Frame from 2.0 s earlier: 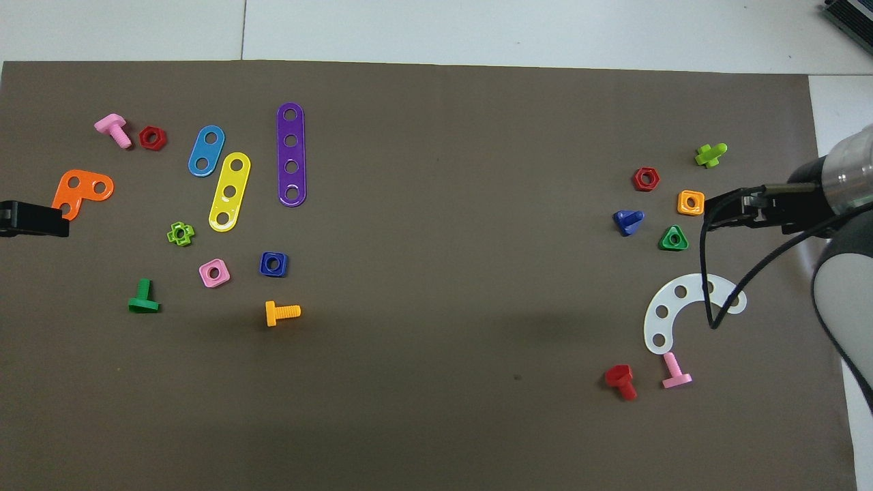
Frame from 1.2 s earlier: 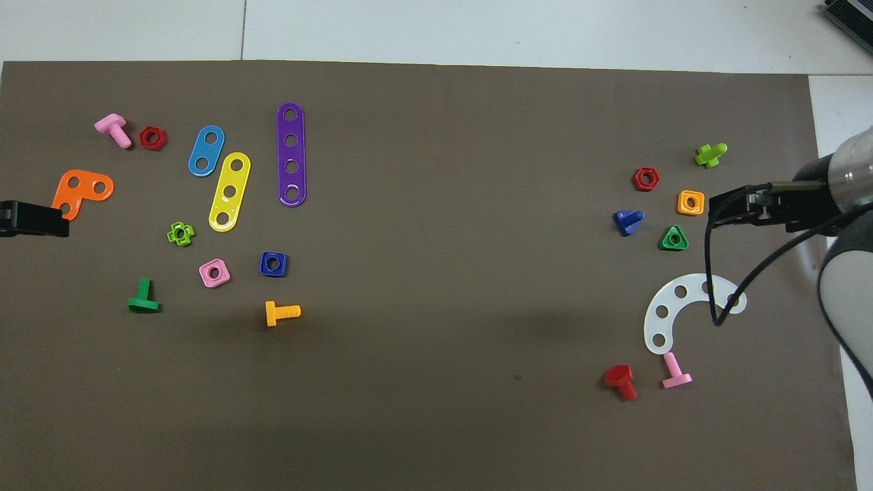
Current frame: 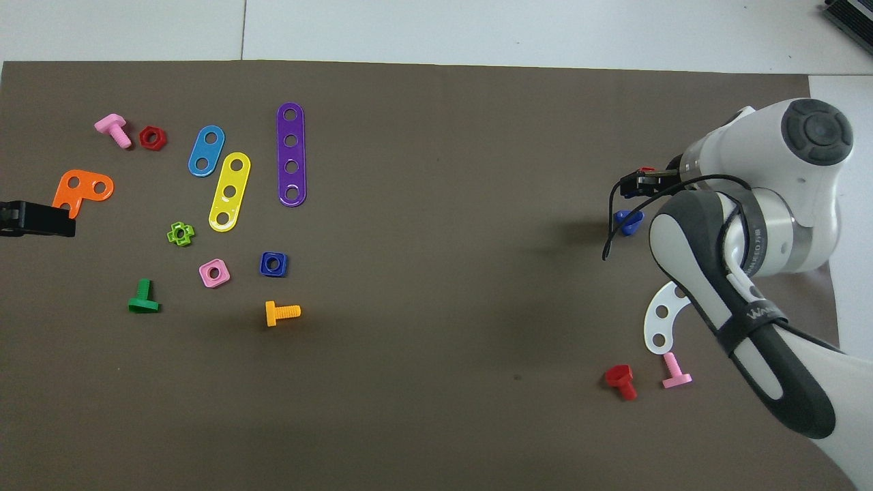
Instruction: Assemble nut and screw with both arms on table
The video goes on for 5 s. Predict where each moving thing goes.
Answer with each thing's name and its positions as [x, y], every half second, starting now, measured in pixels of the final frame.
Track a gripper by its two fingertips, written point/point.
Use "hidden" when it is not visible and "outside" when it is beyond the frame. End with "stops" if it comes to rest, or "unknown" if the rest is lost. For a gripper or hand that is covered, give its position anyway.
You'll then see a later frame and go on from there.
blue triangular-head screw: [628, 221] [627, 221] [626, 222] [568, 228] [493, 258] hidden hidden [449, 276] [449, 276] hidden [450, 282]
blue square nut: [274, 265] [274, 265] [274, 265] [274, 265] [274, 265] [273, 265] [285, 264] [361, 265] [444, 281] [458, 278] [451, 280]
robot's left gripper: [65, 225]/outside [145, 234]/[77, 234] [238, 221]/[186, 224] [291, 250]/[247, 246] [292, 259]/[253, 251] [280, 263]/[257, 258] [287, 254]/[263, 253] [389, 261]/[364, 265] [463, 282]/[439, 287] [466, 267]/[442, 272] [462, 273]/[437, 278]
robot's right gripper: [665, 196]/[622, 196] [652, 216]/[615, 217] [638, 214]/[627, 215] [577, 216]/[567, 216] [488, 253]/[478, 251] [466, 271]/[454, 269] [487, 267]/[438, 257] [602, 224]/[547, 210] [727, 224]/[662, 213] [786, 217]/[715, 204] [776, 215]/[706, 205]

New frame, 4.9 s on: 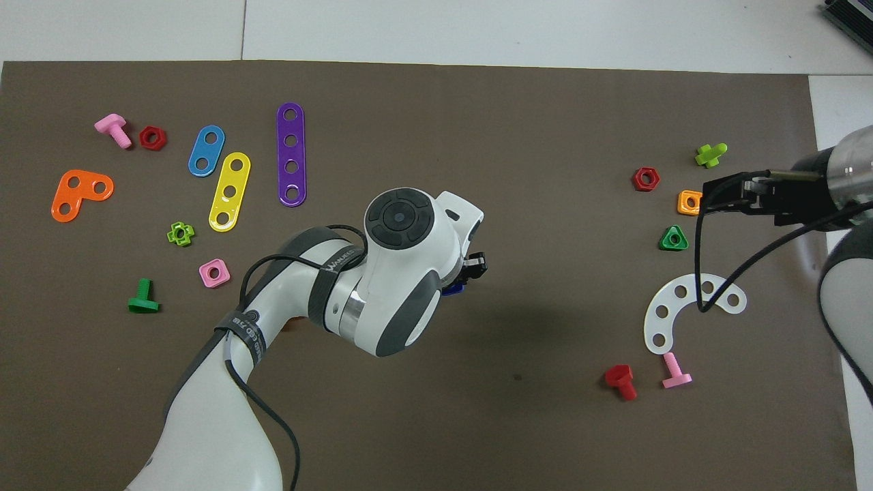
robot's left gripper: [462, 276]/[437, 281] [457, 260]/[433, 266] [459, 258]/[435, 264] [461, 277]/[438, 282] [461, 280]/[438, 286] [475, 282]/[430, 291] [426, 227]/[375, 241] [226, 201]/[165, 209] [19, 215]/outside [51, 225]/outside [77, 240]/outside

